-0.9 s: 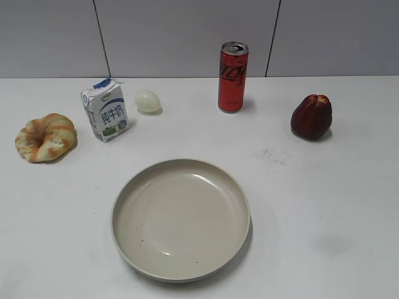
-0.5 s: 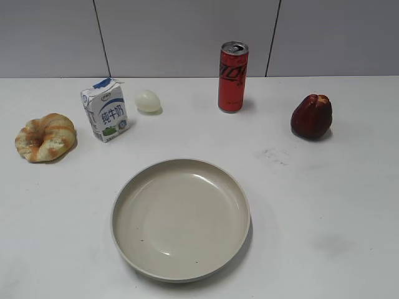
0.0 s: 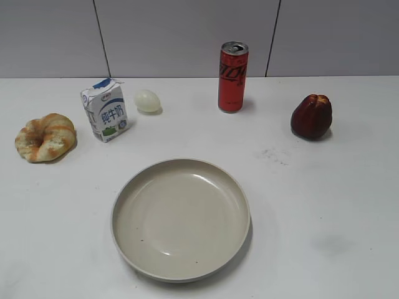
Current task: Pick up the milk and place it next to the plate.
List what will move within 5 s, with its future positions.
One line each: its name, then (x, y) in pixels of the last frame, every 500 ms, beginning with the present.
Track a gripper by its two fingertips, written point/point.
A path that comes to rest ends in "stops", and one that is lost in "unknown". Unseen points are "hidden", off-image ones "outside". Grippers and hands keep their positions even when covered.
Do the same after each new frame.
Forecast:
white and blue milk carton: (105, 110) (105, 110) (105, 110) (105, 110) (106, 111) (108, 99) (140, 97) (213, 143) (272, 182) (265, 183) (266, 183)
robot's left gripper: outside outside (54, 59)/(83, 70) (86, 95)/(109, 107) (96, 109)/(108, 115) (96, 105)/(106, 110) (140, 80)/(152, 86) (264, 121)/(283, 128) (263, 175)/(284, 178) (252, 183)/(272, 185) (250, 180)/(280, 182)

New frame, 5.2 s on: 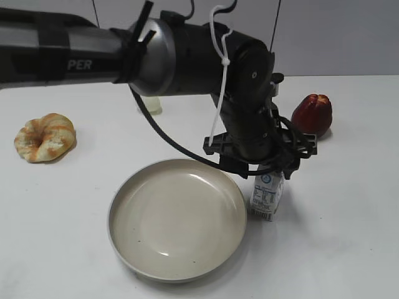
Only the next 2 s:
robot's left gripper: (251, 174)/(287, 176) (233, 80)/(281, 78) (83, 56)/(120, 61) outside outside

